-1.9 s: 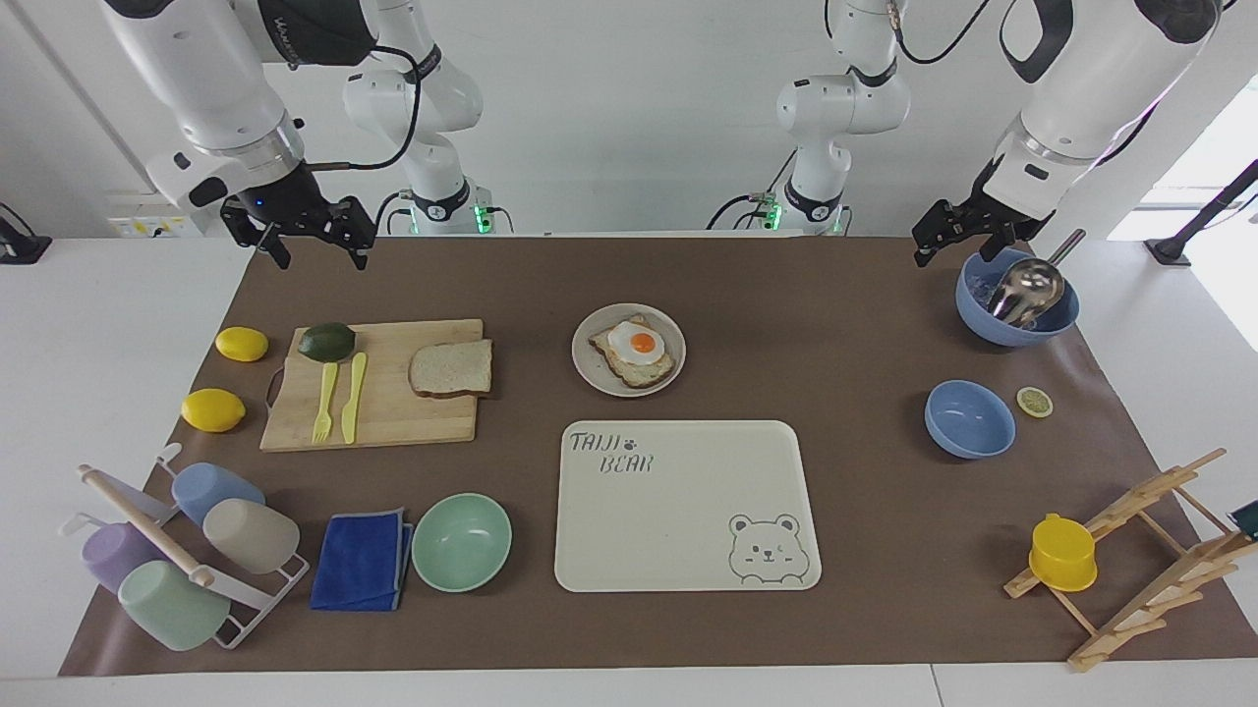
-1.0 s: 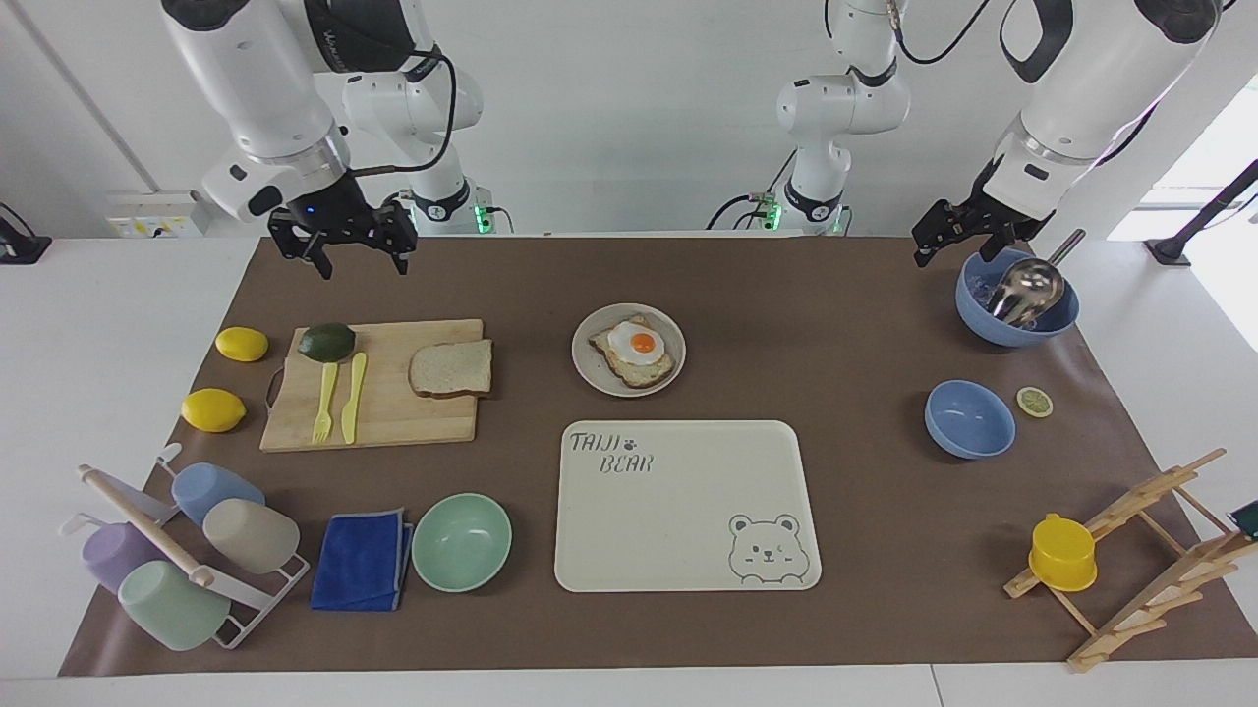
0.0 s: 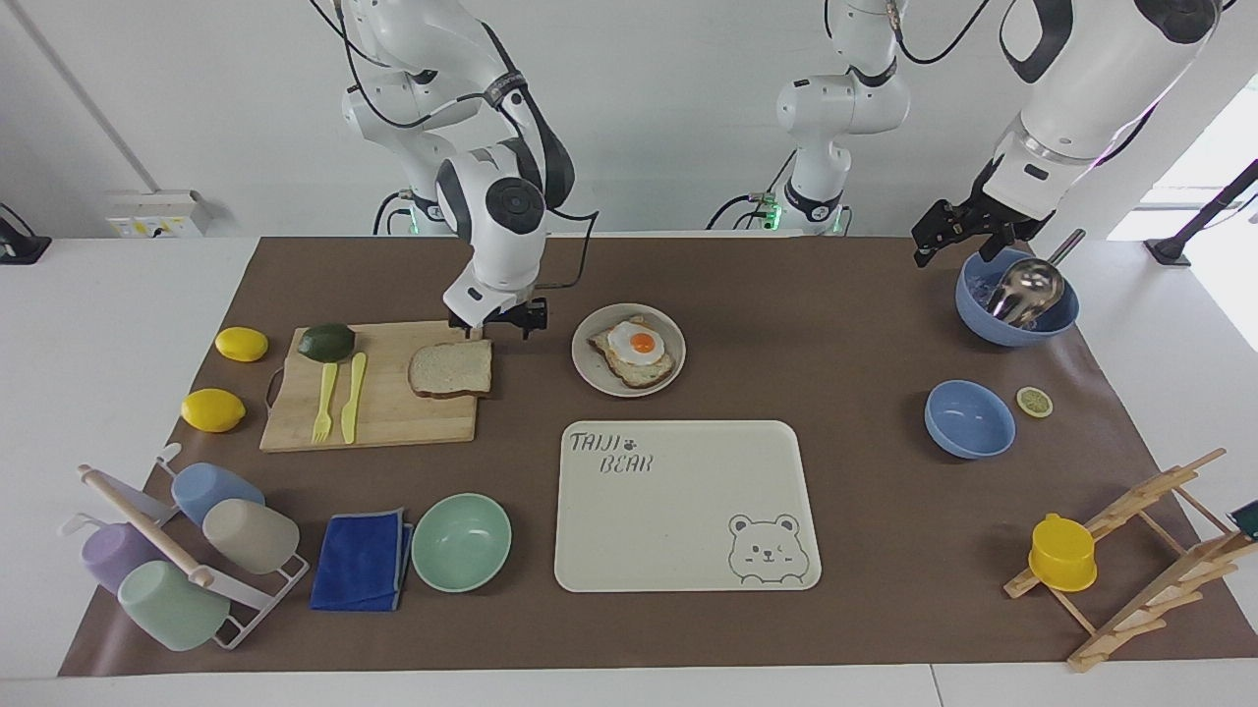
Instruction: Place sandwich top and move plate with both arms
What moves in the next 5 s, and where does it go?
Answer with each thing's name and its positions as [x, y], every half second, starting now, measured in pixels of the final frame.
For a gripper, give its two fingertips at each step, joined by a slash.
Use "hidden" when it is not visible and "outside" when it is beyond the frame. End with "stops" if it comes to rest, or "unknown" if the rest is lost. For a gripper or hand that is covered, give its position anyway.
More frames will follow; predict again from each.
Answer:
plain bread slice: [452, 367] [452, 367] [452, 367] [452, 367] [452, 367] [455, 367] [501, 347] [611, 331] [631, 338] stops
robot's right gripper: [470, 335]/[522, 336] [463, 349]/[506, 352] [467, 355]/[505, 359] [463, 360]/[496, 363] [463, 361]/[493, 363] [474, 360]/[483, 361] [512, 328]/[517, 328] [632, 308]/[637, 308] [654, 319]/[659, 320] [657, 327]/[661, 328] [649, 328]/[672, 330]

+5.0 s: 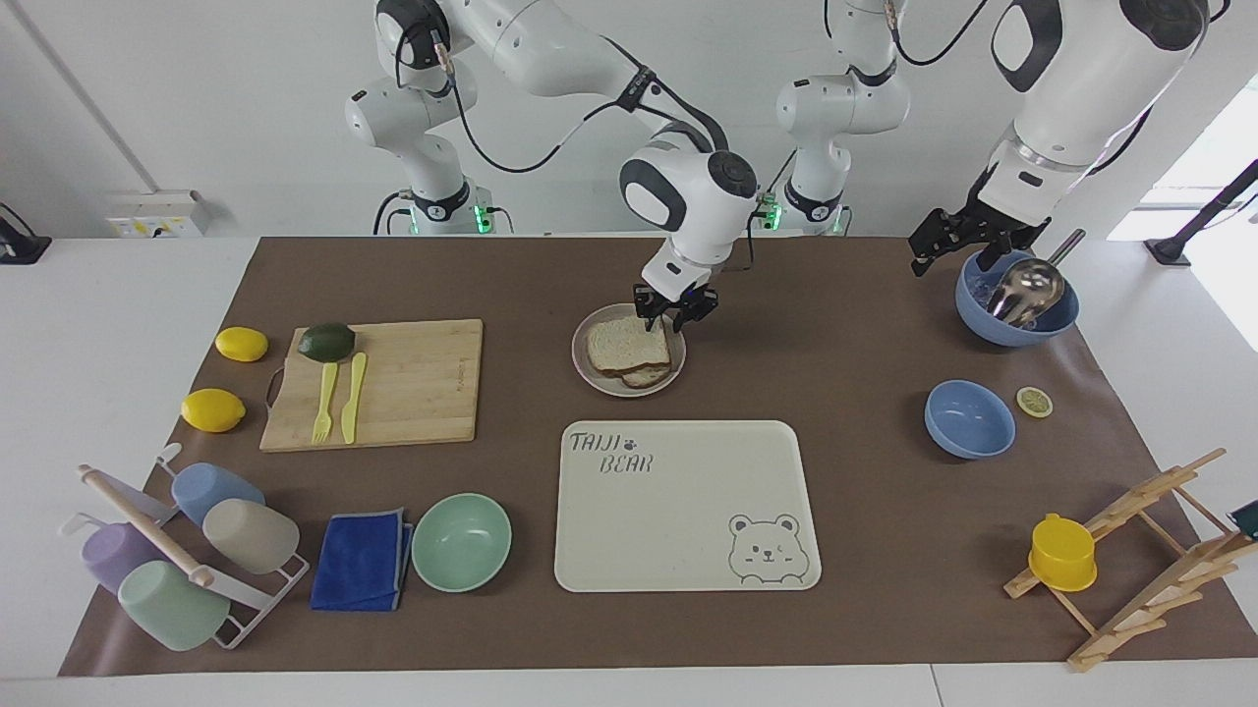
plain bread slice: [627, 344] [627, 344] [627, 344] [627, 344] [627, 344] [627, 342] [626, 339] [629, 353] [650, 398] [669, 462] [672, 485]
round beige plate: [629, 350] [629, 350] [629, 350] [629, 350] [629, 350] [630, 347] [631, 345] [637, 358] [660, 401] [679, 462] [682, 485]
toast with fried egg: [633, 350] [633, 350] [633, 350] [633, 350] [633, 350] [633, 348] [633, 347] [639, 360] [664, 405] [683, 466] [686, 489]
robot's left gripper: [921, 271]/[982, 266] [900, 278]/[959, 273] [775, 309]/[828, 307] [701, 330]/[746, 330] [672, 338]/[712, 339] [671, 340]/[697, 340] [677, 341]/[680, 341] [686, 344]/[688, 344] [716, 383]/[718, 383] [735, 445]/[736, 444] [737, 464]/[739, 464]
robot's right gripper: [648, 328]/[673, 330] [586, 336]/[641, 342] [424, 315]/[488, 327] [306, 266]/[376, 277] [291, 266]/[362, 270] [285, 259]/[355, 263] stops

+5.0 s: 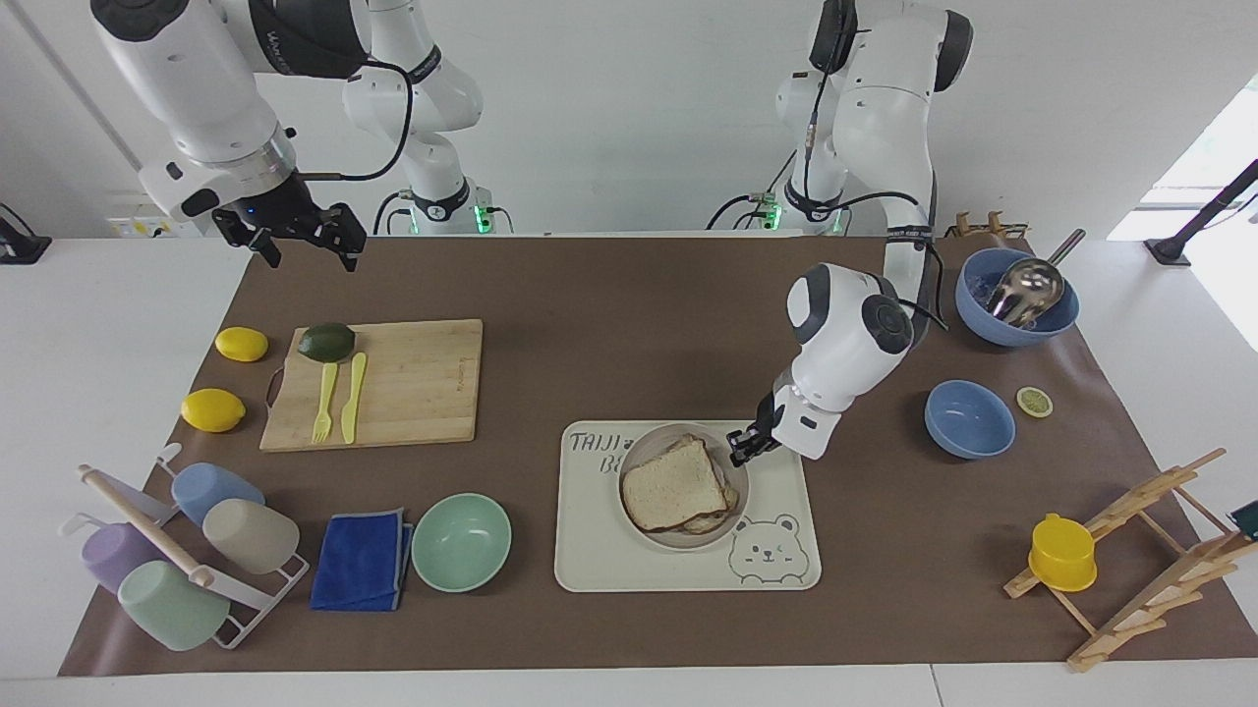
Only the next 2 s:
robot's left gripper: [737, 464]/[738, 463] [738, 468]/[758, 465] [827, 430]/[877, 425] [918, 338]/[977, 330] [908, 271]/[966, 262]

